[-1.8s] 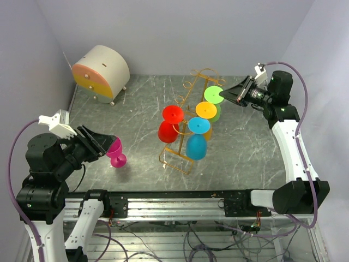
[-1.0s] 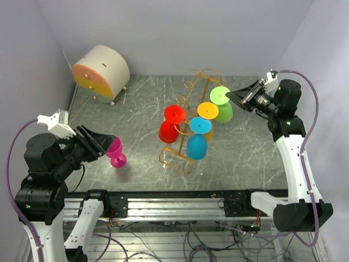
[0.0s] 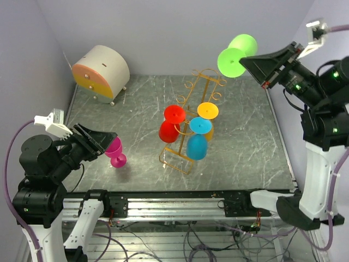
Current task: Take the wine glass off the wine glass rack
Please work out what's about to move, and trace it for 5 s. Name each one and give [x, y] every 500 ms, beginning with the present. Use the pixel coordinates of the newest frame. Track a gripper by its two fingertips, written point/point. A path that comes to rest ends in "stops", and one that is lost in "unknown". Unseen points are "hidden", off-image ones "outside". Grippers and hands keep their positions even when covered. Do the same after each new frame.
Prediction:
green wine glass: [239, 52] [186, 68] [153, 97] [148, 108] [151, 105] [145, 108] [139, 111] [136, 114] [135, 119] [137, 129] [138, 137]
robot's left gripper: [110, 137]/[116, 133] [111, 134]/[116, 130] [114, 134]/[115, 127] [117, 134]/[117, 127] [118, 141]/[117, 134] [119, 142]/[117, 134] [121, 144]/[120, 137] [122, 141]/[122, 141] [119, 142]/[119, 142] [116, 149]/[116, 149] [113, 153]/[113, 153]
robot's right gripper: [240, 58]/[241, 58] [165, 85]/[165, 85] [145, 123]/[146, 122] [138, 142]/[138, 141] [138, 141]/[138, 140] [134, 143]/[134, 142] [128, 148]/[129, 147] [130, 149]/[131, 148] [153, 140]/[161, 129] [180, 112]/[193, 104] [177, 88]/[195, 80]

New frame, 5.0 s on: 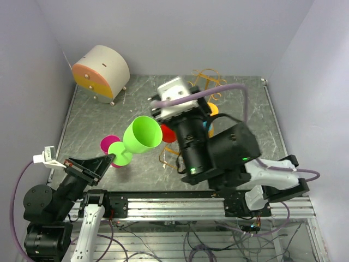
green wine glass: [139, 138] [138, 142] [138, 145] [138, 145] [139, 143] [139, 141] [139, 141] [138, 140] [126, 118] [114, 112] [111, 115]
robot's left gripper: [113, 153]/[113, 153] [112, 158]/[112, 158] [112, 160]/[112, 160] [114, 161]/[114, 161] [113, 154]/[113, 154] [111, 154]/[111, 154] [111, 154]/[111, 154] [110, 155]/[110, 155] [98, 163]/[102, 161] [94, 172]/[97, 169] [93, 176]/[96, 174]
robot's right gripper: [173, 89]/[191, 81] [213, 45]/[231, 42] [204, 40]/[221, 35] [191, 52]/[195, 50] [158, 127]/[160, 123] [154, 127]/[157, 121] [159, 123]/[163, 116] [150, 128]/[153, 125] [144, 109]/[145, 109] [118, 106]/[119, 105] [119, 108]/[120, 107]

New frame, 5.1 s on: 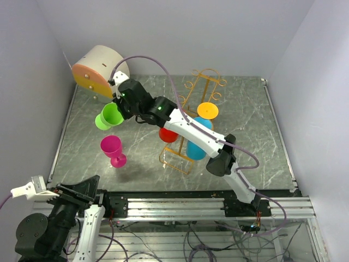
green wine glass: [111, 116] [113, 118] [112, 126] [114, 127] stops
robot's left gripper: [93, 177]/[97, 175] [94, 178]/[97, 176] [95, 179]/[98, 177] [95, 179]/[98, 177] [95, 180]/[99, 178] [95, 180]/[99, 178] [94, 180]/[98, 178] [100, 156]/[105, 153] [110, 132]/[115, 128] stops
robot's right gripper: [119, 109]/[120, 109] [121, 112]/[121, 112] [119, 121]/[120, 120] [121, 121]/[122, 121] [121, 123]/[124, 121] [115, 120]/[120, 116] [114, 95]/[125, 89] [200, 95]/[211, 95] [212, 96]/[225, 98] [239, 71]/[247, 75] [227, 98]/[233, 101]

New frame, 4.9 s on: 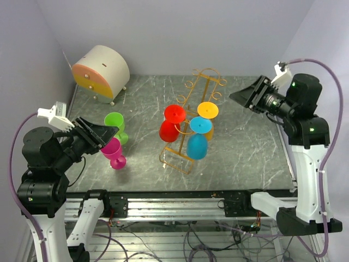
yellow-orange wine glass: [206, 122] [206, 122] [206, 122] [206, 122] [206, 115] [211, 113] [215, 112] [217, 117] [222, 118] [229, 108] [217, 104]
blue wine glass: [198, 140] [198, 140] [198, 140] [198, 140] [188, 142] [198, 142] [208, 138] stops
red wine glass: [171, 124] [171, 124] [171, 124] [171, 124] [170, 124] [172, 124] [179, 126] stops
robot's left gripper: [112, 131]/[117, 127] [112, 129]/[117, 126] [112, 129]/[117, 126] [112, 129]/[117, 126] [112, 130]/[117, 127] [112, 128]/[116, 125] [112, 128]/[116, 125] [112, 128]/[116, 125] [112, 129]/[116, 126] [111, 129]/[116, 126] [114, 119]/[115, 119]
robot's right gripper: [230, 95]/[236, 98] [219, 107]/[222, 110] [216, 109]/[219, 111] [215, 109]/[216, 110] [215, 108]/[215, 108] [219, 100]/[219, 100] [221, 99]/[221, 99] [222, 105]/[222, 106] [231, 102]/[231, 103] [241, 98]/[241, 99] [242, 98]/[242, 98]

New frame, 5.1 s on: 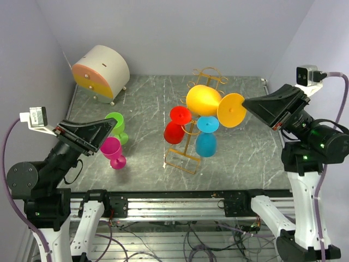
yellow-orange wine glass: [213, 104] [212, 98] [213, 97] [196, 68] [166, 100] [162, 113] [158, 114] [155, 113] [146, 111] [142, 115] [130, 105]
robot's left gripper: [114, 118]/[115, 119] [117, 111]/[116, 113] [116, 92]/[116, 94] [117, 104]/[118, 106] [118, 107]/[120, 109] [117, 104]/[116, 109] [119, 106]/[117, 112] [119, 106]/[118, 112] [119, 103]/[117, 107] [118, 116]/[118, 116] [112, 109]/[112, 109]
robot's right gripper: [243, 99]/[242, 99] [256, 106]/[255, 105] [258, 99]/[257, 98] [229, 58]/[228, 58] [199, 83]/[198, 83] [199, 96]/[197, 96] [197, 97]/[195, 97] [206, 101]/[205, 101] [185, 96]/[184, 96] [196, 105]/[172, 96] [235, 125]/[221, 93]

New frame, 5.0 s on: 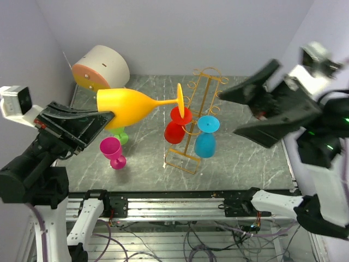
yellow-orange wine glass: [133, 107] [68, 72] [76, 109] [81, 110] [85, 117] [87, 121] stops
robot's left gripper: [112, 110]/[112, 110] [68, 67]/[68, 67] [80, 102]/[80, 102] [86, 104]/[86, 104] [89, 110]/[89, 110] [91, 111]/[93, 111] [83, 100]/[88, 98] [98, 115]/[101, 114] [100, 136]/[103, 136] [104, 145]/[107, 145] [105, 147]/[108, 147]
robot's right gripper: [234, 125]/[219, 93] [222, 105]/[231, 93] [232, 114]/[242, 102] [236, 122]/[245, 110] [234, 124]/[243, 113] [229, 127]/[238, 117] [228, 130]/[237, 120] [226, 129]/[237, 126] [217, 133]/[226, 136] [215, 125]/[221, 129] [211, 123]/[216, 126]

